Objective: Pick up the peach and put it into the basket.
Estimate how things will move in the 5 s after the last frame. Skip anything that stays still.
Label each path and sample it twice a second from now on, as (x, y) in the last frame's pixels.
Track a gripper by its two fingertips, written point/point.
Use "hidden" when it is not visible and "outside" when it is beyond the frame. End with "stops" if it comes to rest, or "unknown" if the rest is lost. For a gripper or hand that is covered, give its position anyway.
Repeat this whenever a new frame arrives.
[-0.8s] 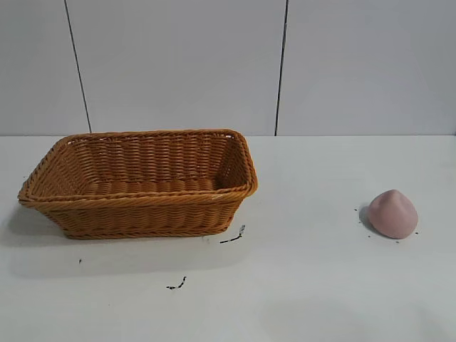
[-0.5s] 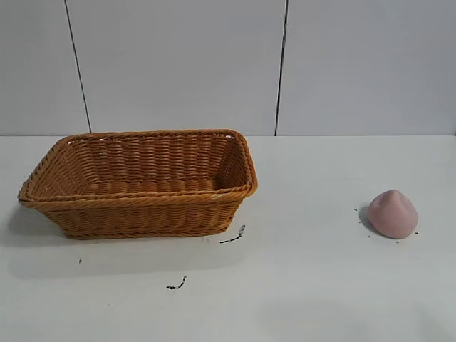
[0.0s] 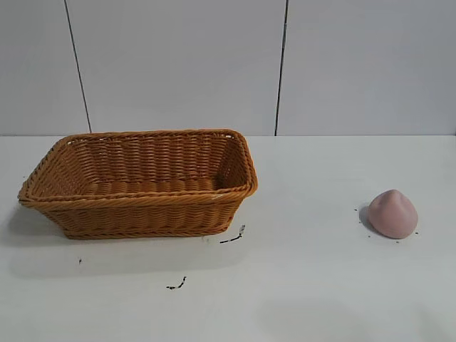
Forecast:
pink peach: (393, 214) (393, 214) (393, 214) (393, 214) (393, 214) (394, 206) (392, 124) (315, 71) (197, 79) (161, 176) (162, 187)
black robot gripper: outside outside (415, 124)/(455, 121) (389, 161)/(448, 158) (367, 207)/(433, 204) (380, 213)/(415, 207) (389, 132)/(404, 122) (312, 80)/(328, 69) (195, 89)/(210, 77) (158, 183)/(171, 171) (125, 160)/(181, 145)

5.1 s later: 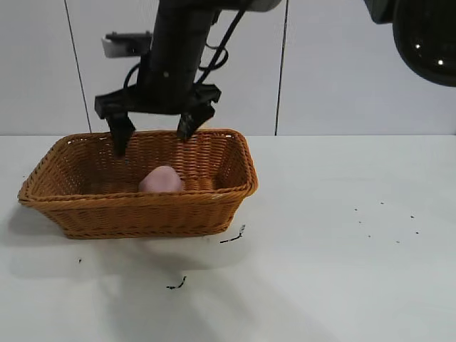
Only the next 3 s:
black robot gripper: (120, 157)/(182, 141) (180, 90)/(239, 83) (328, 73)/(385, 73) (369, 44)/(426, 44) (437, 19)/(455, 18) outside outside

